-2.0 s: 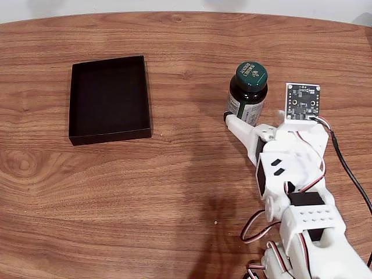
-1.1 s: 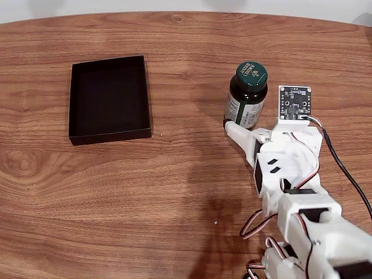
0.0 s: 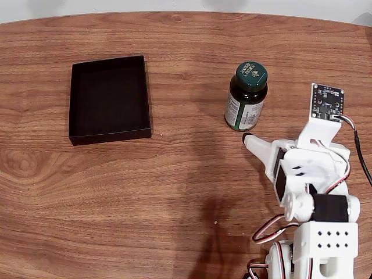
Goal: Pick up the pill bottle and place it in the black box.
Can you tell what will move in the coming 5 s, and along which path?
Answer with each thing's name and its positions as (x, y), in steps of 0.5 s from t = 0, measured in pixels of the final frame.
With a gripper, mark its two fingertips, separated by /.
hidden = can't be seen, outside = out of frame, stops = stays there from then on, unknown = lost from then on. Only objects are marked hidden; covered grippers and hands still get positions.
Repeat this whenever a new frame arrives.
green pill bottle: (246, 96) (246, 96) (246, 96) (246, 96) (246, 96) (246, 96) (246, 95) (236, 91) (195, 87) (153, 84) (120, 82)
gripper: (362, 8)/outside (352, 10)/(310, 4) (348, 17)/(342, 16) (342, 19)/(293, 13) (319, 15)/(260, 12) (311, 15)/(255, 12) (316, 26)/(259, 20) (313, 26)/(273, 23) (294, 10)/(248, 9) outside outside/(103, 6)

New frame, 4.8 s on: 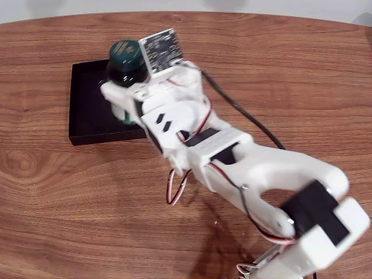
green pill bottle: (128, 82) (107, 81) (100, 80) stops
gripper: outside outside/(93, 2) outside/(88, 10) outside/(68, 22) outside/(62, 7) outside outside outside (368, 9)/outside (361, 32)/(343, 28) (352, 30)/(352, 30)

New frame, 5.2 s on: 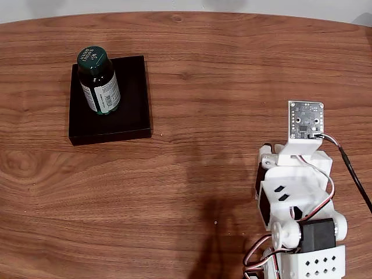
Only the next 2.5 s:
gripper: (345, 28)/(345, 28) (331, 28)/(327, 27) (321, 30)/(318, 30) (316, 38)/(313, 38) (308, 46)/(307, 46) (312, 47)/(312, 47)

